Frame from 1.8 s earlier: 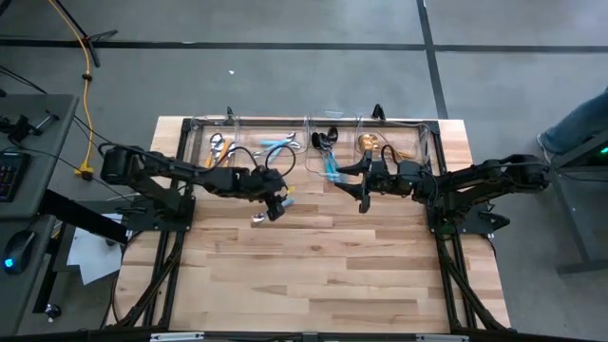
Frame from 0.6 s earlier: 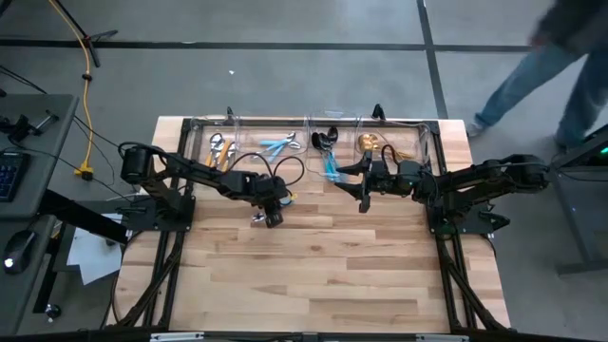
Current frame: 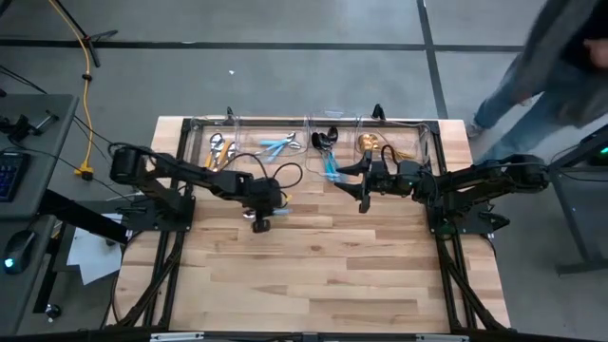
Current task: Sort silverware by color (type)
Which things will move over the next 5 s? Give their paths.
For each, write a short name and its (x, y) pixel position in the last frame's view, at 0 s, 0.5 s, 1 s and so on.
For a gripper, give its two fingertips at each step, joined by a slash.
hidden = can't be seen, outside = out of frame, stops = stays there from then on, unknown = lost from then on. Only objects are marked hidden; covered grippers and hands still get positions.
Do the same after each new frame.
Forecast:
silver spoon with light blue handle: (265, 213) (276, 197) (282, 181) (282, 181) (282, 180) (279, 171) (274, 158) (269, 144) stops
robot's left gripper: (273, 212)/(273, 212) (292, 195)/(292, 196) (287, 176)/(287, 177) (287, 175)/(287, 175) (287, 175)/(287, 175) (287, 164)/(287, 165) (287, 114)/(287, 115) (275, 129)/(275, 130) (280, 137)/(280, 138) (280, 137)/(281, 137) (278, 142)/(278, 142)

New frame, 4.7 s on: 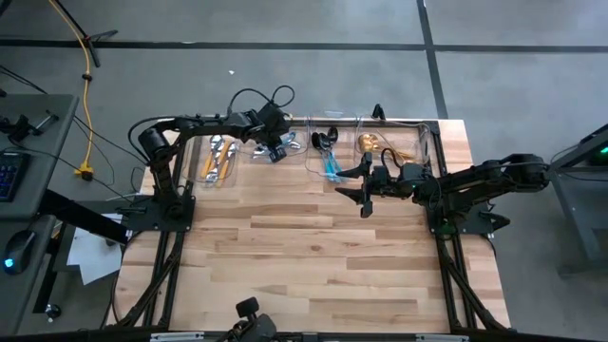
robot's left gripper: (279, 141)/(279, 141) (278, 141)/(278, 142) (277, 140)/(279, 144) (275, 137)/(279, 145) (273, 125)/(278, 134) (284, 140)/(286, 150) (270, 170)/(270, 183) (269, 168)/(269, 181) (266, 171)/(266, 179) (247, 179)/(247, 179) (239, 179)/(239, 179)

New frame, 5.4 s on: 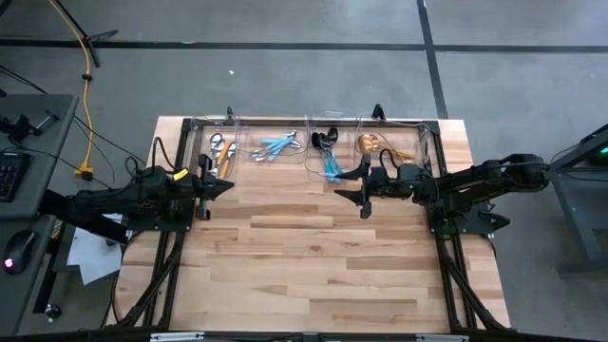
robot's left gripper: (234, 184)/(234, 184) (237, 190)/(237, 190) (237, 190)/(237, 190) stops
robot's right gripper: (334, 190)/(335, 177) (334, 190)/(334, 178) (334, 190)/(334, 178) (334, 191)/(334, 178) (334, 190)/(334, 178) (341, 180)/(341, 179) (361, 187)/(361, 187) (372, 182)/(372, 182) (371, 185)/(371, 185) stops

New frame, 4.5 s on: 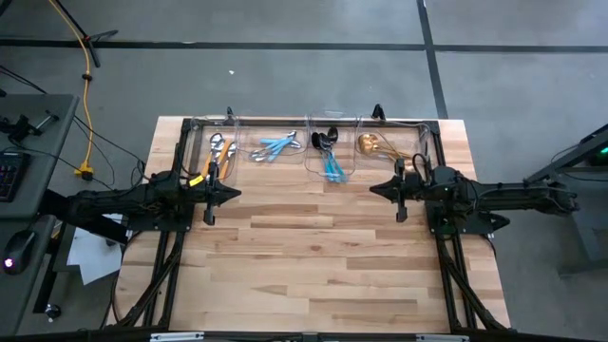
robot's right gripper: (370, 188)/(370, 188) (374, 186)/(374, 186) (374, 189)/(374, 189) (373, 191)/(373, 191) (373, 194)/(373, 194) (374, 197)/(374, 197) (374, 196)/(374, 196) (382, 188)/(382, 188) stops

